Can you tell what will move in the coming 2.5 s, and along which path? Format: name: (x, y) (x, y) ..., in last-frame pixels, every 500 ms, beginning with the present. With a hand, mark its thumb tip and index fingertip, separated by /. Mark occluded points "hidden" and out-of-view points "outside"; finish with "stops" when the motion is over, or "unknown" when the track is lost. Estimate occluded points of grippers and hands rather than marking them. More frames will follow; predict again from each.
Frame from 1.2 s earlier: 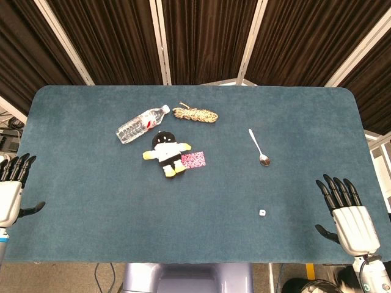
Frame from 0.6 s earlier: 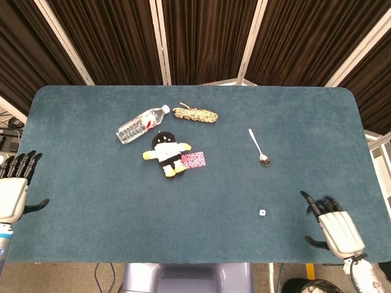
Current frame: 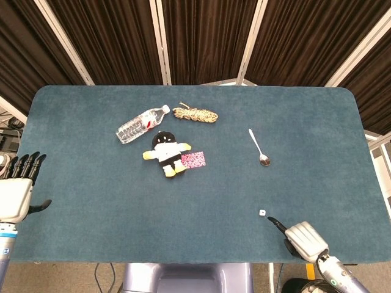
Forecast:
small white die: (262, 212) (262, 212) (262, 212) (265, 212) (271, 212) (271, 212)
right hand: (285, 240)/(269, 218) (279, 234)/(263, 214) (278, 232)/(262, 212) (282, 233)/(266, 212) (295, 232)/(280, 211) (299, 221)/(285, 197)

